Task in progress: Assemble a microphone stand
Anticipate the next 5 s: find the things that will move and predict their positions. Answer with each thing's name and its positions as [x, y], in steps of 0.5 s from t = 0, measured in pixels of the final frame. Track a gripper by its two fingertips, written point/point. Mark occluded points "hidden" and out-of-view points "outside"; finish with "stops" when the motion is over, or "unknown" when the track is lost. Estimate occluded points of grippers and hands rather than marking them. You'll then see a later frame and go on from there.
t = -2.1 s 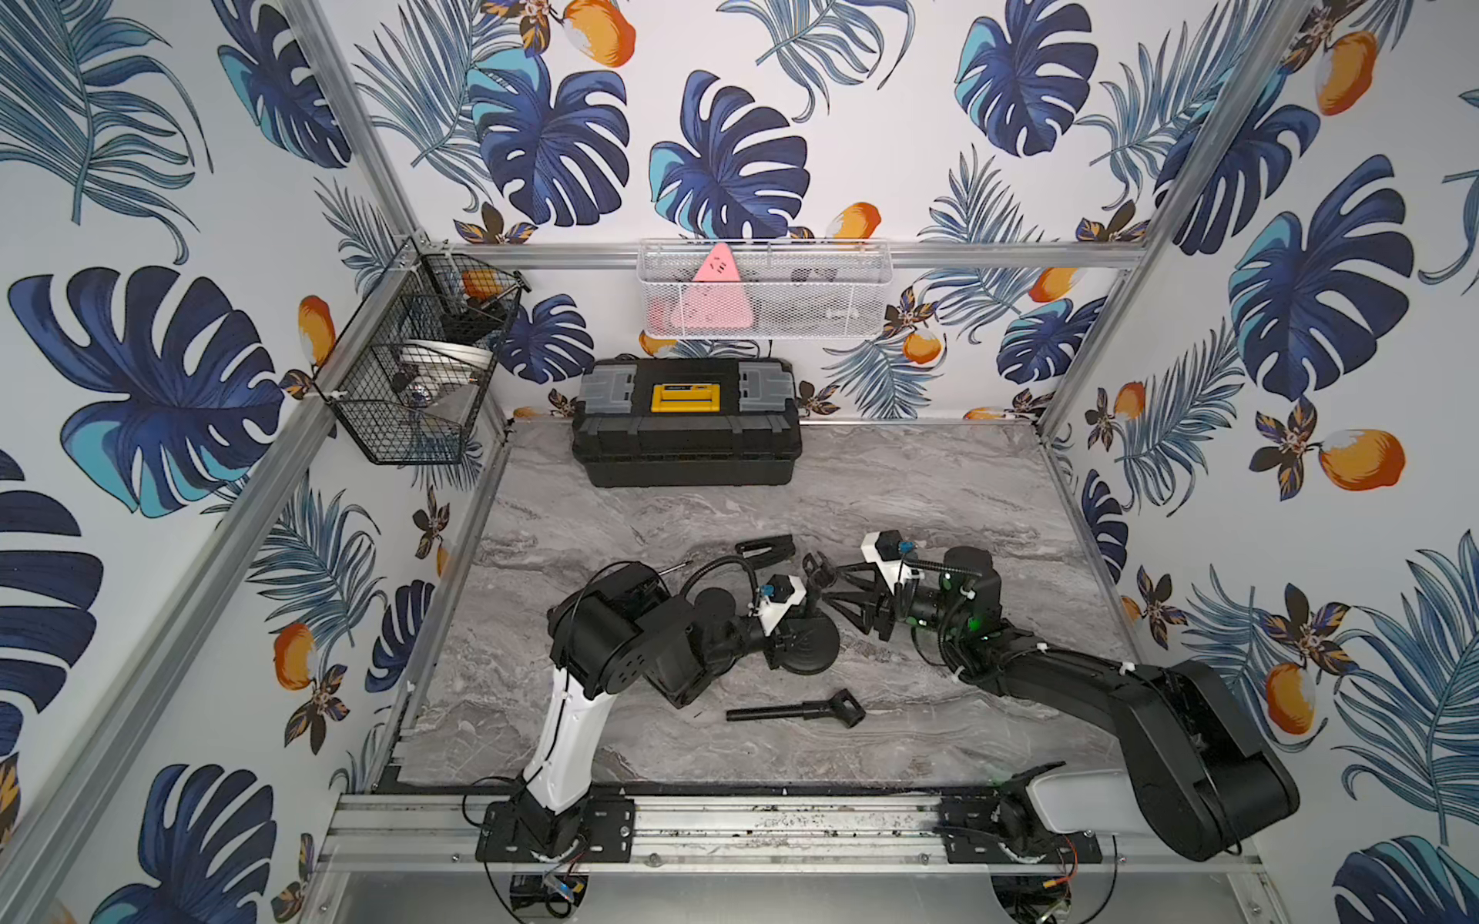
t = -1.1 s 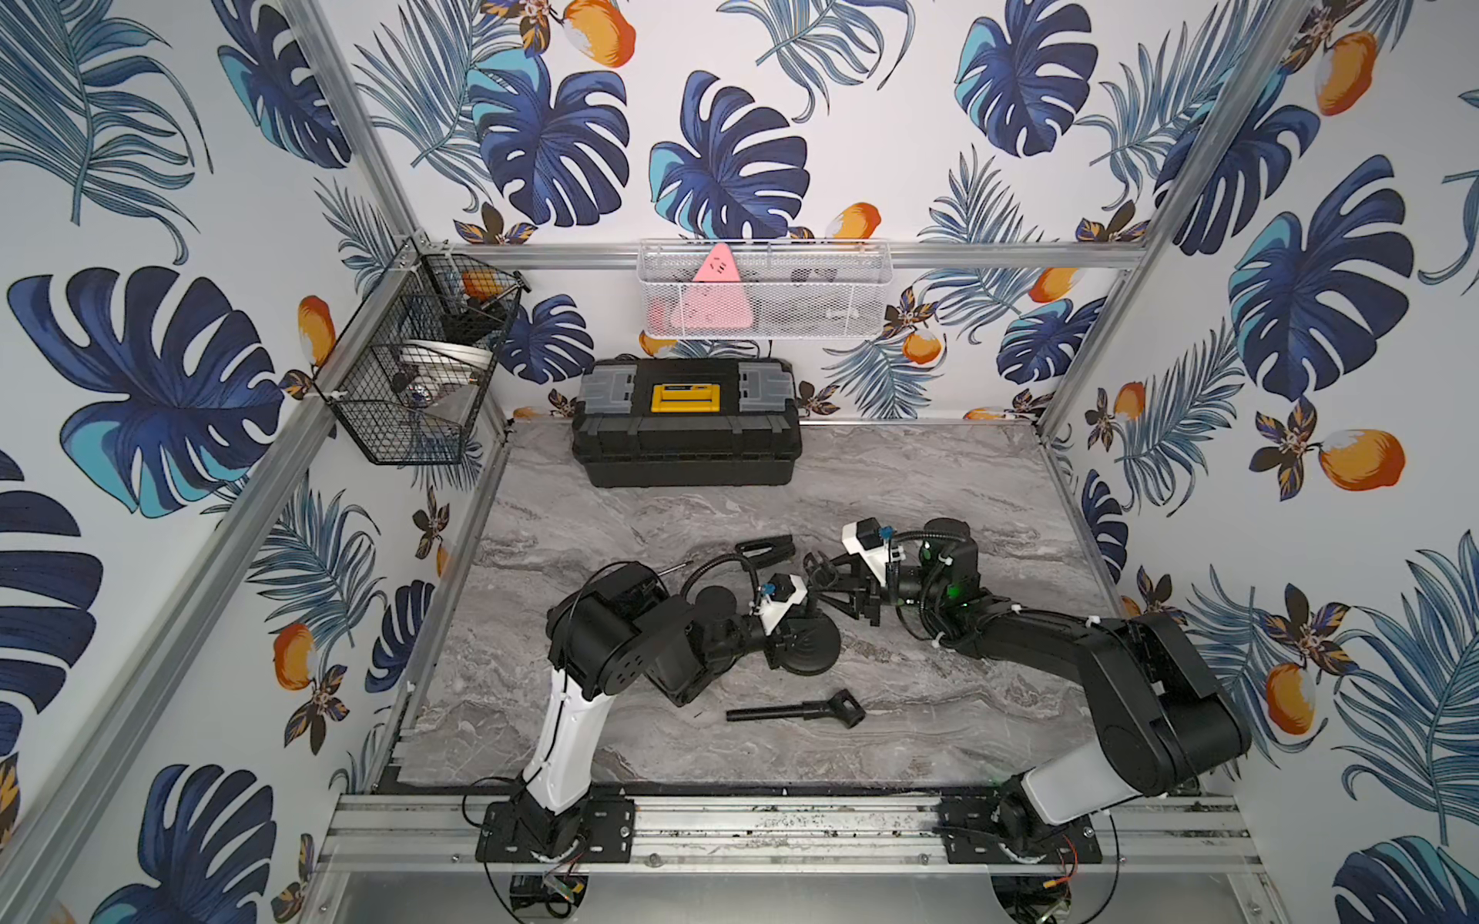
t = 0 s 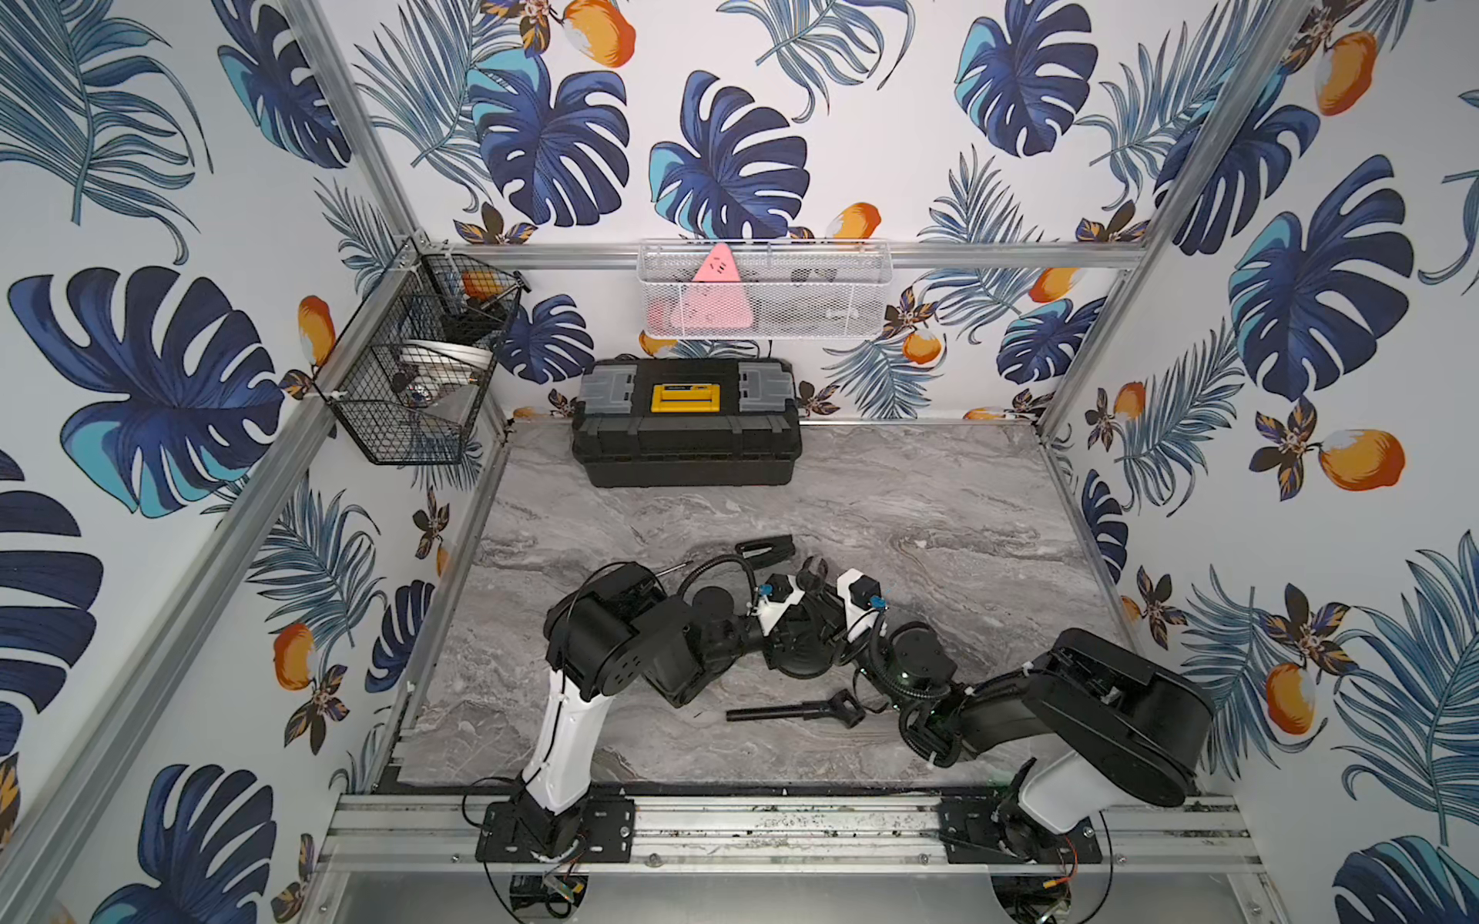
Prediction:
robot's right gripper: [801, 594]/[811, 587] [802, 587]/[814, 584] [793, 592]/[810, 584] [825, 605]/[847, 585] [813, 598]/[827, 571] [803, 597]/[811, 571] [800, 593]/[805, 575] [800, 590]/[803, 580] [795, 592]/[801, 581] [793, 591]/[802, 583] [803, 586]/[814, 581]

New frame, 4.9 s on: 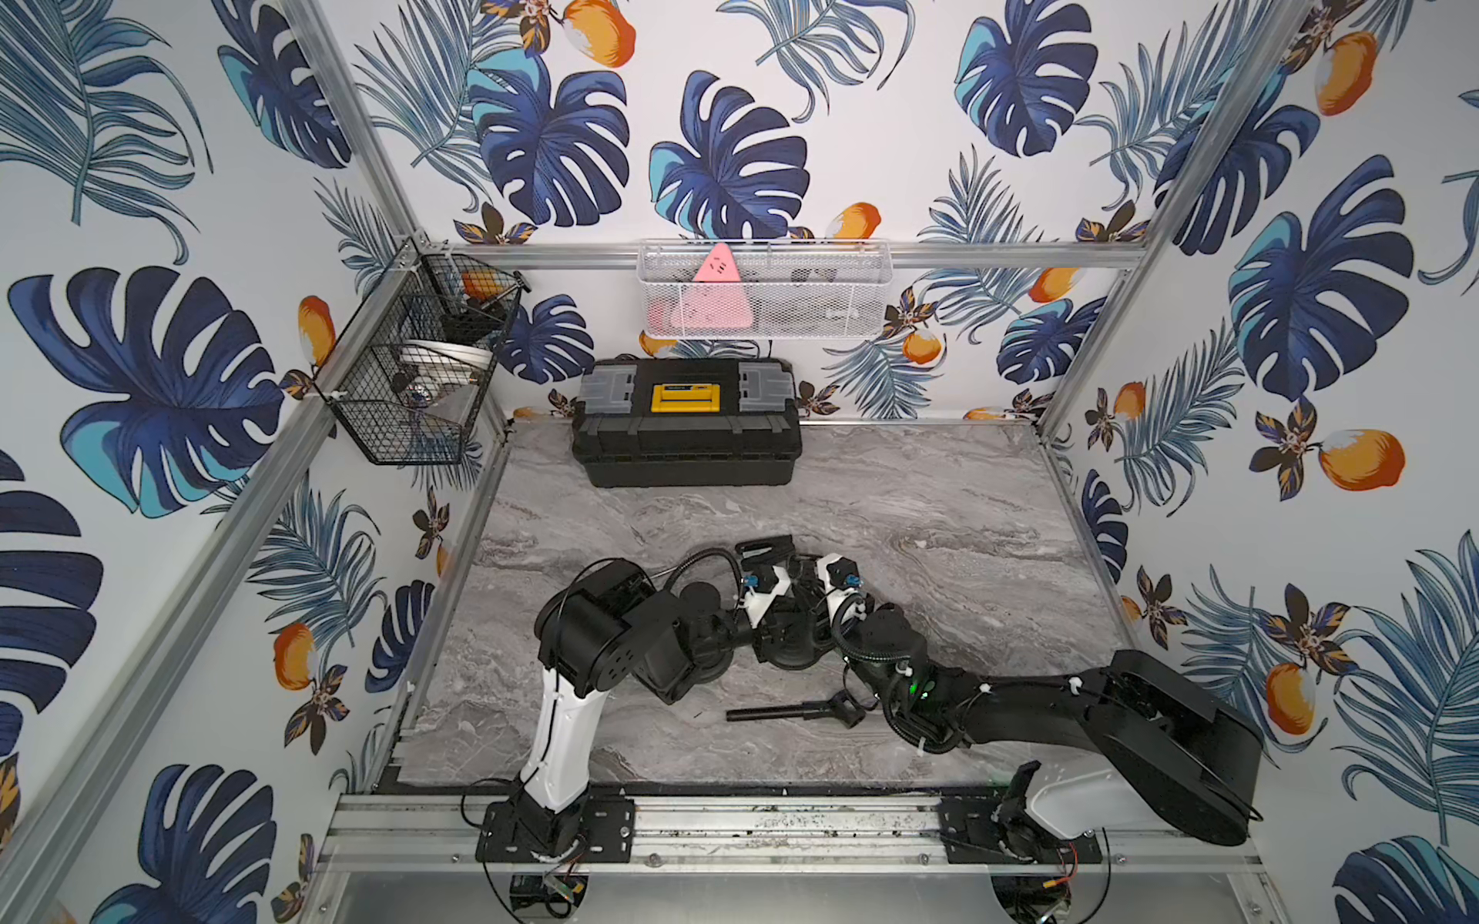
round black stand base: [795, 638] [803, 639] [807, 635] [810, 626] [817, 590] [825, 555] [817, 537] [800, 531] [794, 530] [789, 529] [776, 516]
black stand pole: [802, 594] [809, 592] [809, 587] [813, 579] [824, 542] [835, 505] [832, 484] [820, 474] [820, 468] stops
robot's left gripper: [809, 606]/[814, 617] [810, 609]/[815, 621] [810, 607]/[815, 617] [801, 588]/[818, 616] [785, 542]/[811, 566] [753, 527]/[793, 531] [754, 541]/[789, 532] [766, 541]/[789, 529] [774, 532]/[788, 521] stops
robot's right gripper: [797, 586]/[809, 580] [810, 586]/[822, 580] [802, 582]/[813, 576] [806, 577]/[817, 570] [823, 550]/[833, 543] [841, 500]/[852, 492] [826, 473]/[835, 464] [818, 467]/[826, 457] [815, 463]/[823, 454] [815, 459]/[823, 450] [806, 462]/[834, 430]

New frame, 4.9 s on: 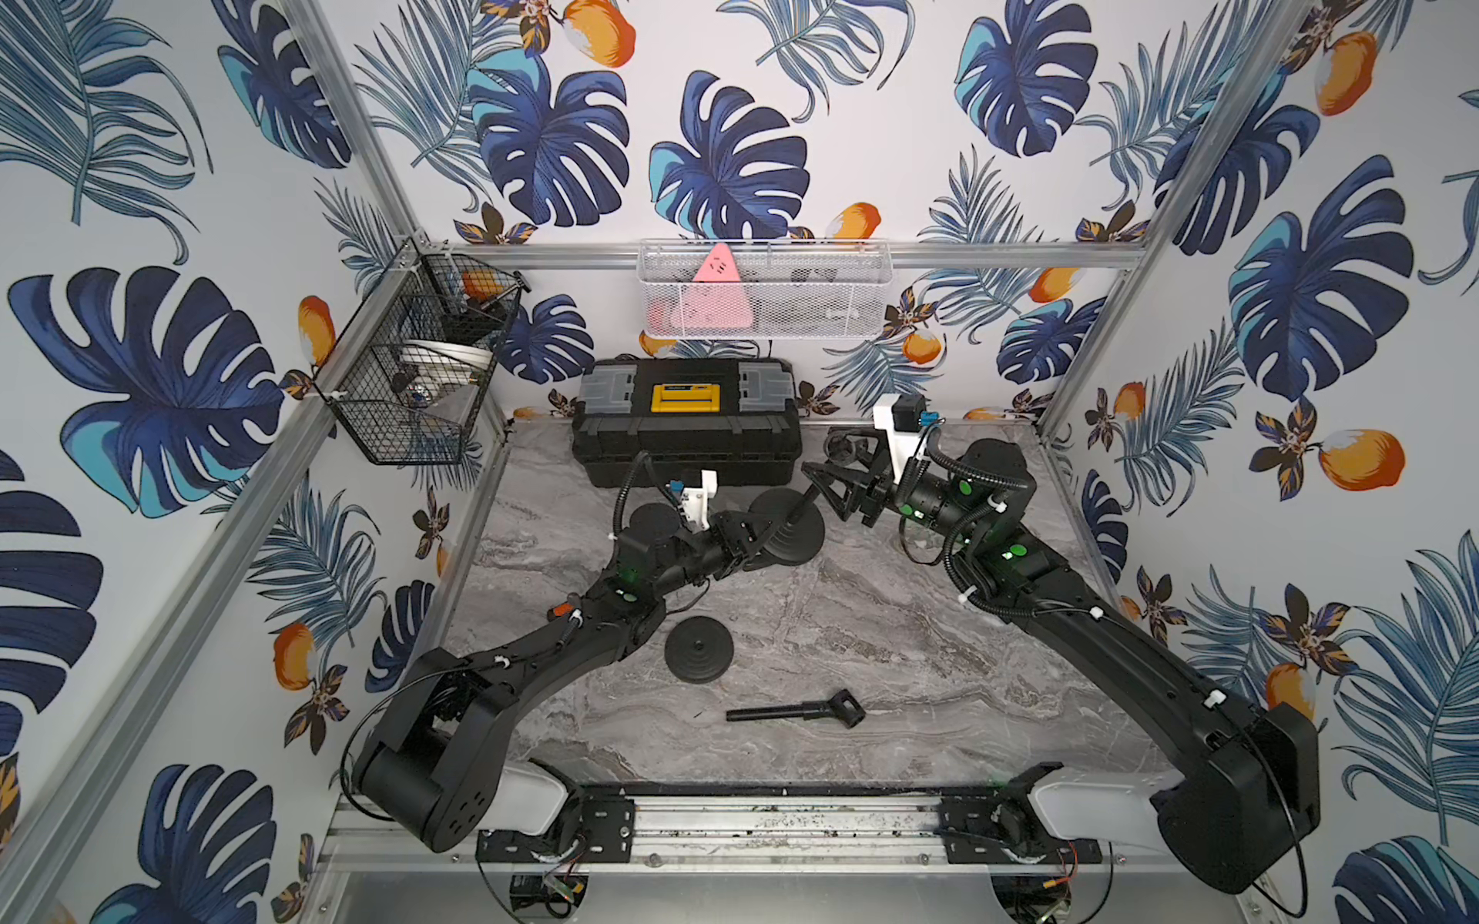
round black stand base: [783, 527] [749, 474] [738, 436] [728, 398] [742, 413] [773, 462] [797, 504] [811, 517] stops
black stand pole: [820, 474] [779, 425] [795, 418] [811, 412] [820, 417] [823, 430] [827, 444] [841, 455] stops
robot's left gripper: [774, 524]/[778, 519] [737, 476]/[741, 470] [691, 376]/[704, 377] [725, 394]/[738, 402] [663, 394]/[674, 391] [725, 487]/[729, 479] [786, 502]/[789, 495] [801, 516]/[804, 508] stops
robot's right gripper: [805, 463]/[831, 432] [836, 514]/[870, 488] [846, 543]/[882, 526] [849, 543]/[885, 526] [859, 539]/[893, 525] [854, 527]/[879, 507] [843, 487]/[865, 467] [834, 471]/[854, 451] [834, 460]/[849, 445] stops

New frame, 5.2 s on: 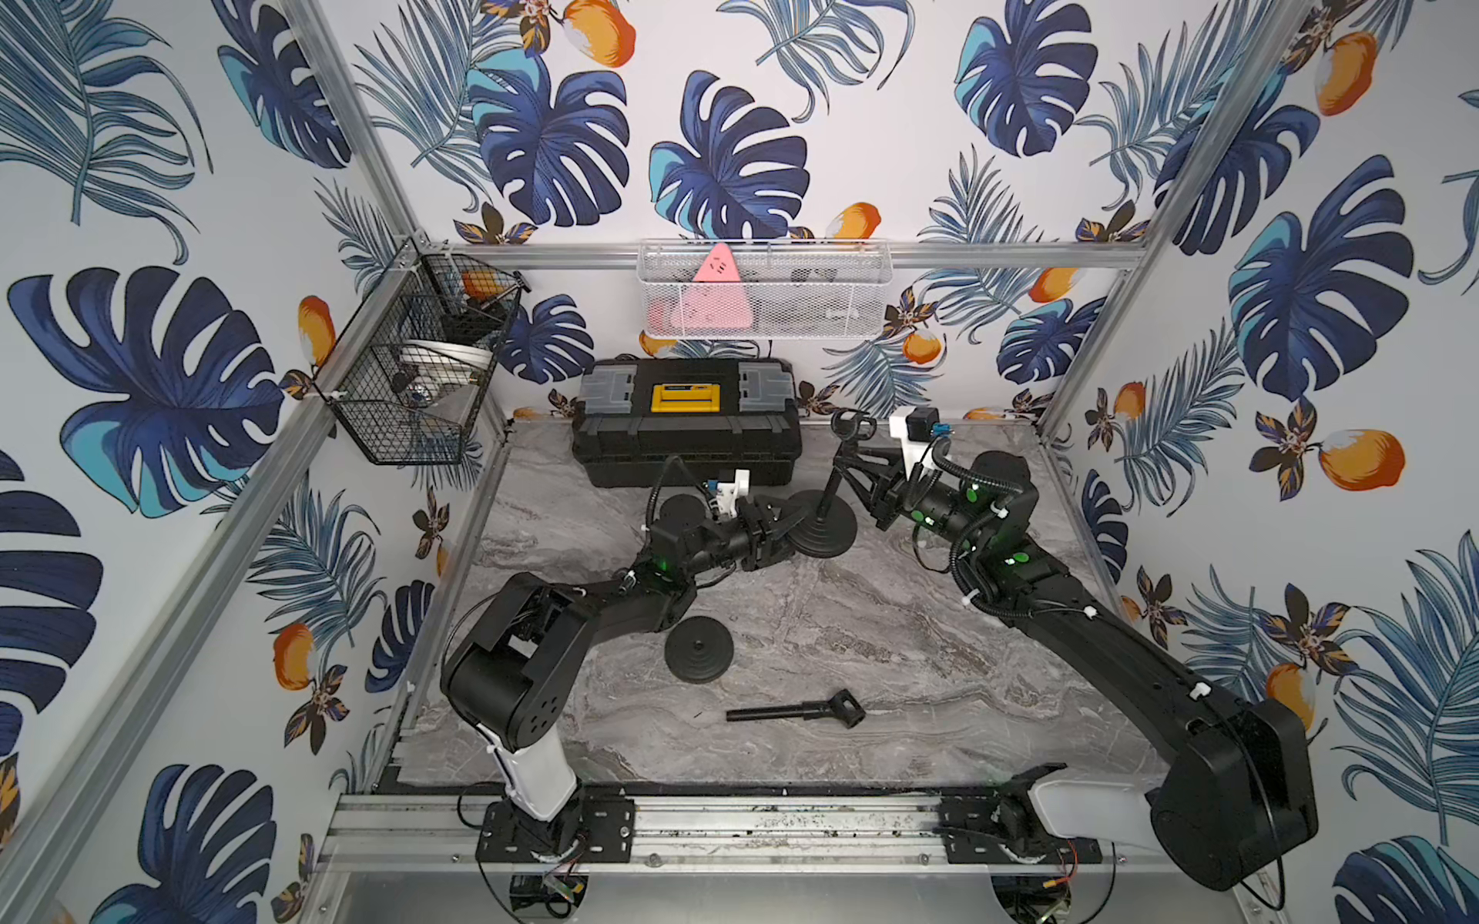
round black stand base: [818, 522] [838, 525] [854, 563] [857, 571] [852, 545] stops
black stand pole: [839, 460] [859, 465] [869, 504] [868, 517] [864, 497] stops
robot's left gripper: [807, 523]/[810, 507] [803, 536]/[808, 516] [763, 548]/[780, 536] [745, 563]/[767, 556] [740, 564]/[763, 559] [737, 565]/[761, 561] [735, 565]/[760, 561] [733, 564]/[758, 559] [698, 573]/[745, 563] [658, 604]/[711, 597] [644, 648]/[697, 646]
robot's right gripper: [837, 458]/[845, 450] [850, 452]/[860, 445] [866, 504]/[877, 499] [857, 532]/[867, 526] [854, 493]/[864, 487] [862, 483]/[871, 479] [855, 484]/[873, 476] [858, 493]/[894, 479] [891, 506]/[919, 503] [834, 567]/[860, 564] [836, 604]/[868, 606]

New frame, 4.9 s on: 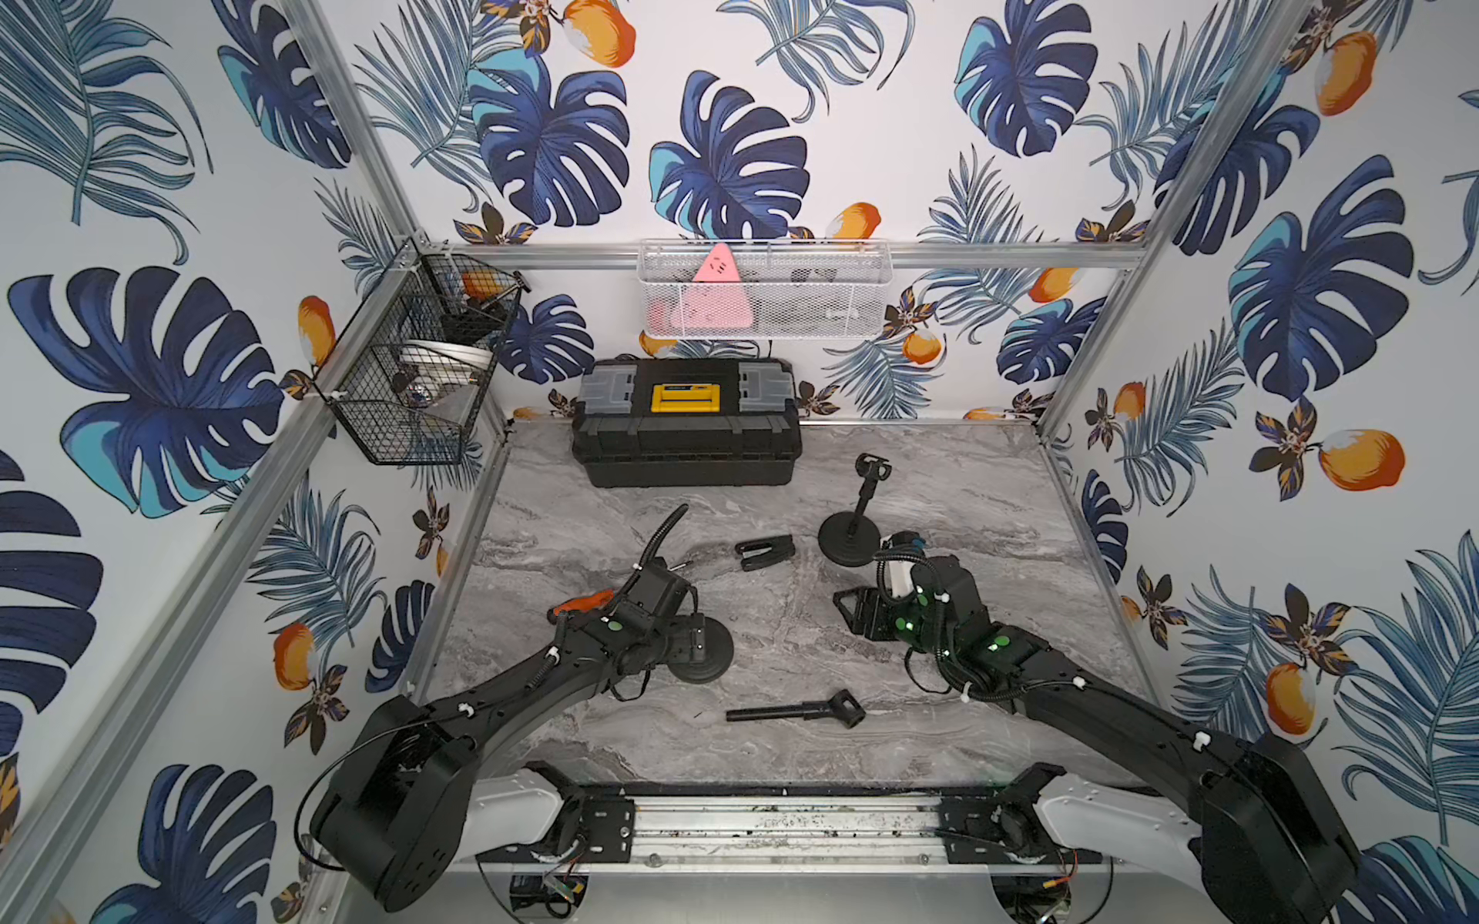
round black stand base: [698, 649] [705, 641] [711, 633] [720, 626] [739, 628] stops
black stand pole: [802, 709] [802, 709] [802, 709] [802, 709] [802, 709] [802, 709] [802, 709] [802, 709] [802, 707] [806, 665] [811, 608]
robot's left gripper: [647, 637]/[700, 635] [654, 644]/[702, 640] [659, 646]/[700, 643] [691, 622]/[725, 619] [707, 607]/[754, 608] [799, 650]/[827, 694] [812, 697]/[820, 746] [806, 691]/[813, 731] [803, 696]/[808, 721] [813, 665]/[817, 675] [813, 557]/[824, 567]
robot's right gripper: [835, 597]/[866, 598] [837, 617]/[870, 617] [839, 616]/[873, 617] [850, 612]/[882, 616] [867, 605]/[908, 617] [883, 598]/[922, 616] [893, 606]/[925, 625] [895, 608]/[926, 629] [898, 607]/[926, 628] [901, 597]/[930, 619] [893, 564]/[911, 576]

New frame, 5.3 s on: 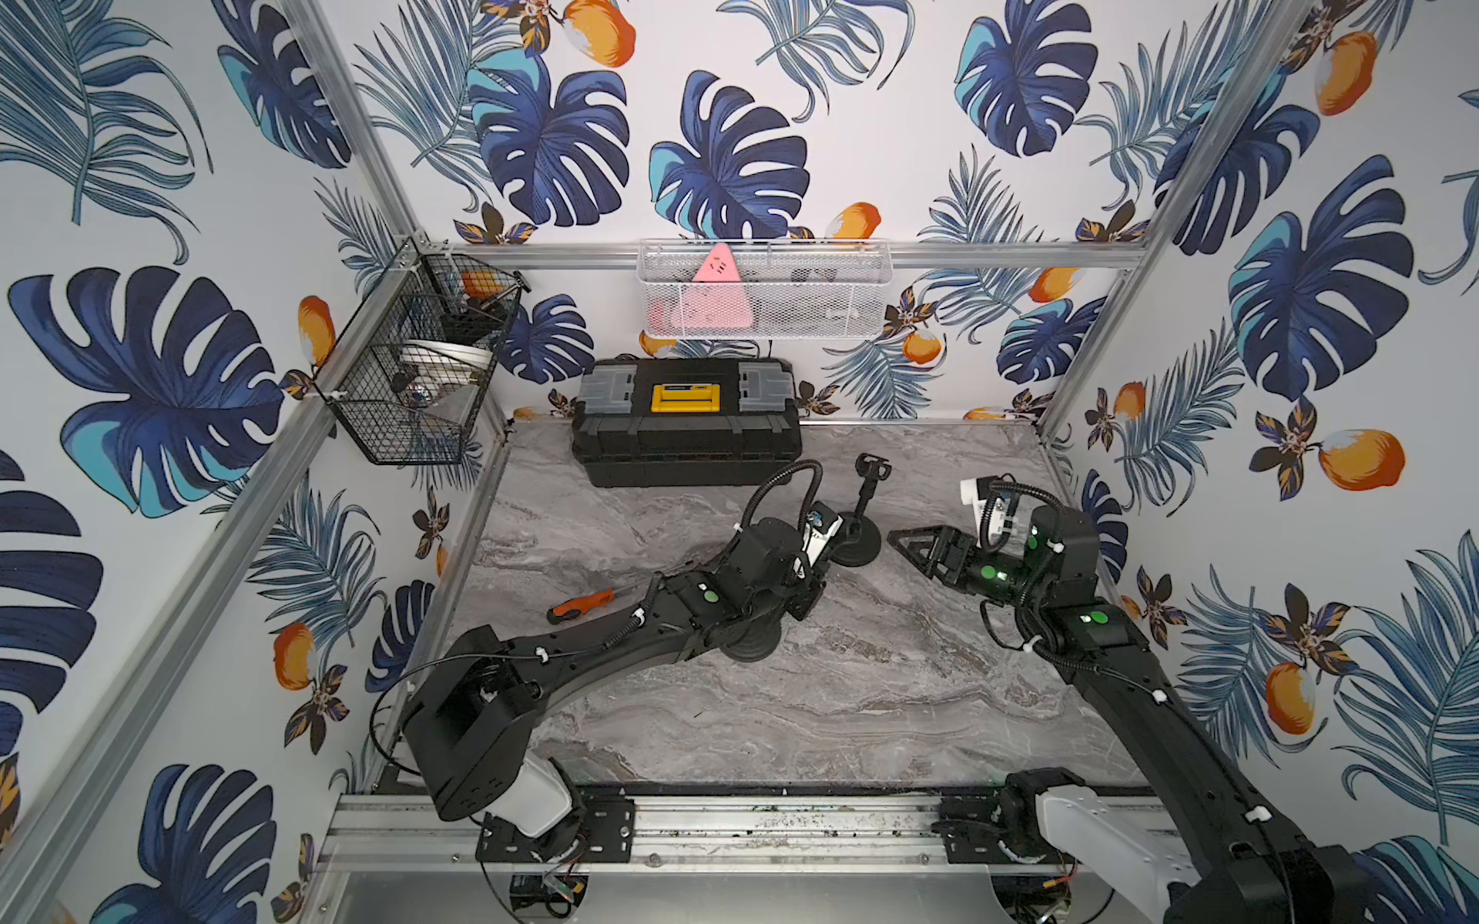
black stand pole: [813, 573] [842, 582] [845, 580] [841, 581] stops
robot's left gripper: [815, 557]/[826, 566] [847, 573]/[856, 585] [847, 568]/[857, 579] [844, 564]/[855, 573] [847, 558]/[859, 565] [836, 549]/[848, 557] [832, 540]/[844, 549] [839, 546]/[851, 555] [837, 551]/[848, 561] [838, 573]/[844, 587] [850, 567]/[857, 581]
robot's right gripper: [889, 537]/[908, 547] [857, 535]/[876, 541] [866, 541]/[877, 544] [861, 540]/[875, 543] [864, 535]/[880, 539] [884, 514]/[915, 519] [871, 542]/[892, 542] [860, 544]/[874, 545] [864, 542]/[873, 543] [864, 544]/[873, 547] [864, 528]/[889, 532]

